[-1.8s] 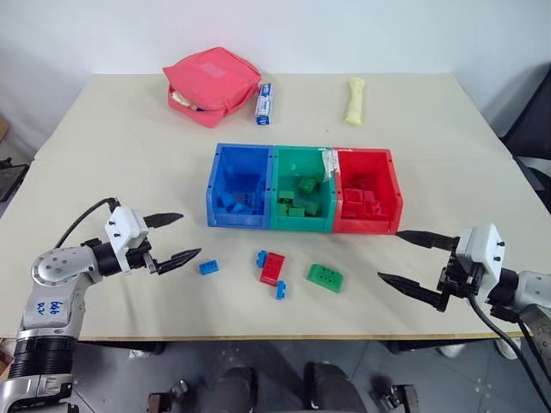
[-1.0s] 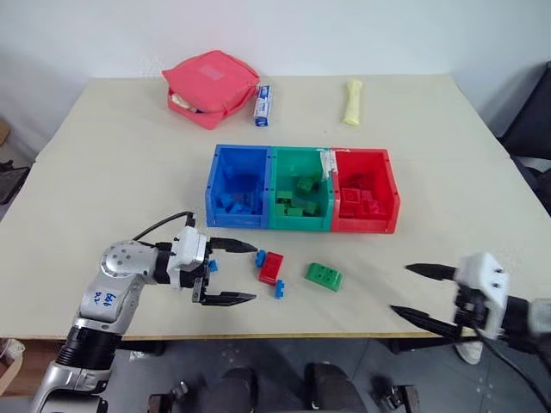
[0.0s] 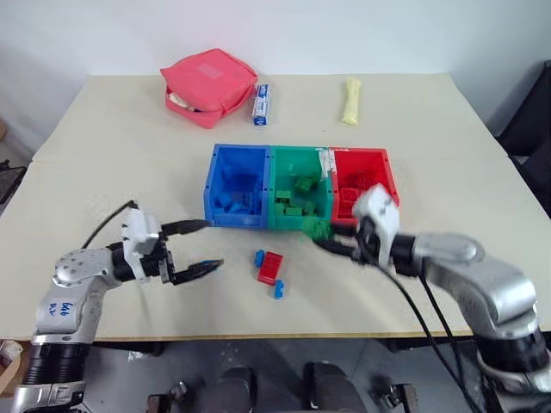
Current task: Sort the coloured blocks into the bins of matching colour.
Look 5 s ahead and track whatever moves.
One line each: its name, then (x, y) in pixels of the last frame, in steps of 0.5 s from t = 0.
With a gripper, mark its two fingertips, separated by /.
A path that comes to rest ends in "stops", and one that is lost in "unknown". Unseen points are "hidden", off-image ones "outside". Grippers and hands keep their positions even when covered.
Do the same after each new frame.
large green block: (318, 228) (307, 194) (301, 191) (301, 191) (300, 191) (298, 191) (294, 191) (291, 191) (297, 190) (300, 191) (303, 192)
narrow blue block: (279, 289) (282, 290) (282, 289) (282, 289) (282, 289) (287, 284) (261, 236) (235, 191) (237, 198) (241, 198) (244, 198)
left gripper: (211, 223)/(224, 261) (183, 228)/(201, 262) (216, 235)/(221, 276) (211, 244)/(217, 286) (207, 254)/(213, 295) (210, 242)/(219, 283) (194, 233)/(210, 268) (178, 228)/(199, 257) (190, 228)/(206, 262) (238, 235)/(241, 273) (287, 239)/(280, 276)
right gripper: (320, 226)/(312, 240) (326, 166)/(302, 187) (378, 219)/(357, 252) (329, 243)/(316, 279) (280, 268)/(275, 306) (282, 273)/(278, 296) (266, 216)/(254, 239) (263, 162)/(243, 192) (333, 200)/(320, 240) (385, 248)/(370, 290) (391, 263)/(374, 305)

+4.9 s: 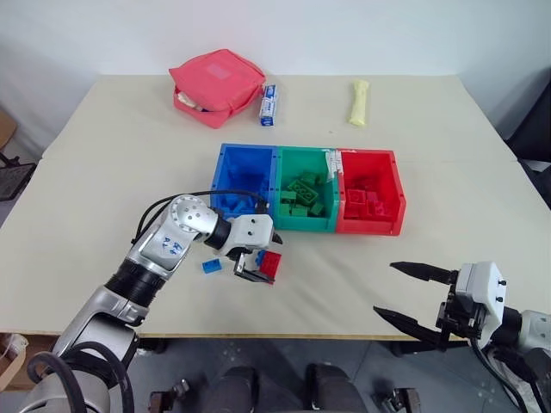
large red block: (269, 267) (297, 243) (325, 219) (376, 161) (366, 183) (367, 184) (371, 185) (368, 184) stops
narrow blue block: (261, 257) (263, 257) (264, 256) (266, 256) (262, 257) (262, 257) (265, 257) (262, 257) (262, 252) (255, 217) (247, 190)
left gripper: (282, 244)/(275, 281) (306, 222)/(303, 259) (331, 200)/(332, 237) (378, 135)/(399, 168) (328, 155)/(344, 191) (225, 199)/(234, 235) (214, 231)/(222, 266) (271, 238)/(271, 271) (268, 244)/(270, 262) (254, 197)/(268, 215) (227, 170)/(249, 192)
right gripper: (389, 264)/(373, 307) (400, 259)/(377, 299) (410, 254)/(381, 290) (486, 232)/(436, 250) (449, 234)/(407, 261) (380, 230)/(359, 274) (361, 245)/(350, 290) (378, 263)/(363, 307) (382, 262)/(363, 305) (382, 239)/(358, 279) (375, 223)/(350, 262)

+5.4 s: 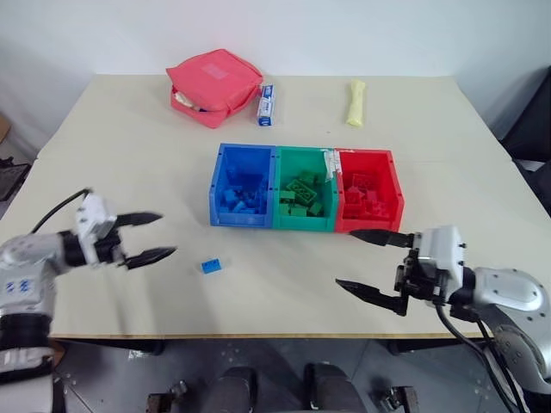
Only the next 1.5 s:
small blue block: (211, 266) (216, 264) (221, 252) (251, 171)
left gripper: (163, 216)/(177, 249) (183, 240)/(191, 273) (223, 240)/(227, 260) (244, 166)/(256, 175)
right gripper: (349, 232)/(335, 280) (336, 252)/(328, 300) (352, 247)/(337, 291) (405, 219)/(370, 249)

